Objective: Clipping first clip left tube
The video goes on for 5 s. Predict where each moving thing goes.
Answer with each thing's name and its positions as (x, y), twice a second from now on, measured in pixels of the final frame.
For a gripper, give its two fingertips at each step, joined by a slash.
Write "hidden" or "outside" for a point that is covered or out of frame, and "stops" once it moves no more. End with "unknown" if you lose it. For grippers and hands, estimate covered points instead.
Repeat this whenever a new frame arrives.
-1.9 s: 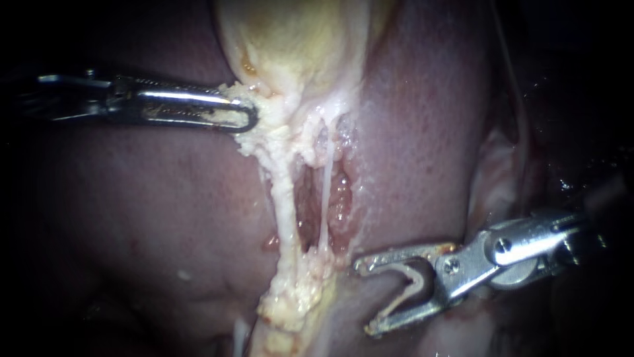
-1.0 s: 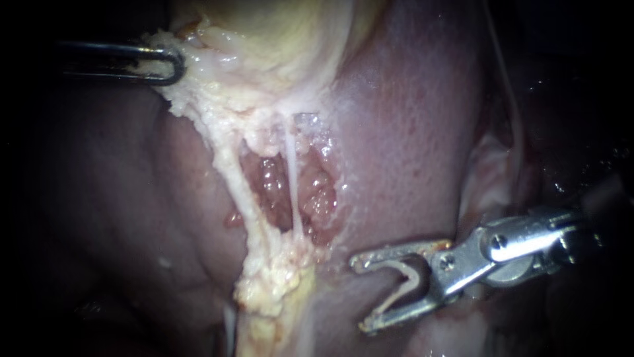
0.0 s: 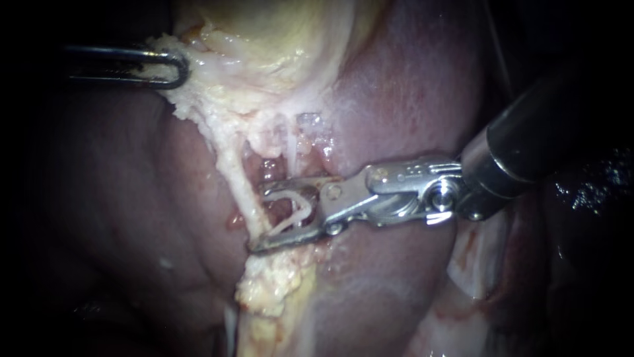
white surgical clip: (286, 215) (257, 228) (257, 240) (255, 249) (249, 258) (251, 268) (254, 275) (260, 254) (278, 241) (297, 229) (302, 223)
thick white tube: (243, 195) (233, 198) (233, 200) (232, 202) (230, 205) (231, 210) (230, 214) (237, 202) (241, 201) (246, 199) (246, 199)
right gripper: (257, 190)/(249, 248) (232, 207)/(221, 259) (229, 221)/(221, 273) (226, 230)/(219, 284) (220, 236)/(211, 293) (221, 246)/(212, 302) (222, 253)/(214, 313) (227, 237)/(222, 293) (244, 224)/(243, 280) (260, 212)/(264, 267) (266, 206)/(270, 262)

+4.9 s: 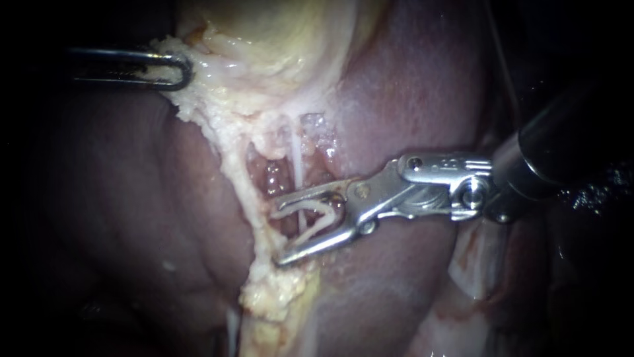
white surgical clip: (308, 222) (280, 227) (264, 246) (254, 263) (259, 269) (252, 267) (266, 250) (266, 219) (260, 208) (257, 234) (254, 252)
thick white tube: (248, 198) (241, 199) (235, 204) (231, 209) (231, 211) (226, 210) (237, 201) (240, 197) (240, 196) (236, 200) (234, 204)
right gripper: (270, 205)/(276, 262) (248, 209)/(244, 265) (233, 226)/(227, 283) (223, 243)/(217, 300) (223, 250)/(221, 308) (220, 248)/(215, 309) (233, 232)/(232, 293) (231, 201)/(229, 259) (221, 190)/(220, 247) (216, 219)/(220, 275) (214, 240)/(218, 288)

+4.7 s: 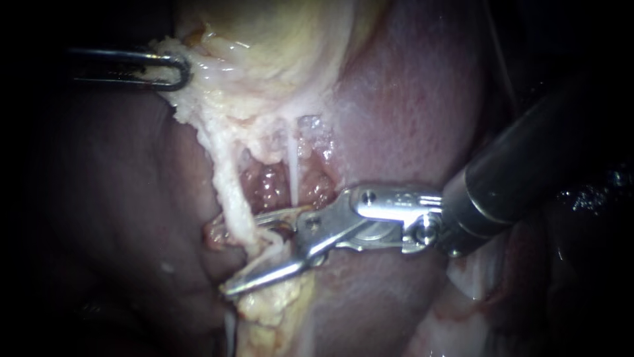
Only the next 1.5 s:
white surgical clip: (258, 251) (252, 252) (246, 254) (240, 255)
right gripper: (217, 236)/(223, 292) (212, 242)/(215, 285) (208, 249)/(207, 278) (203, 255)/(199, 272)

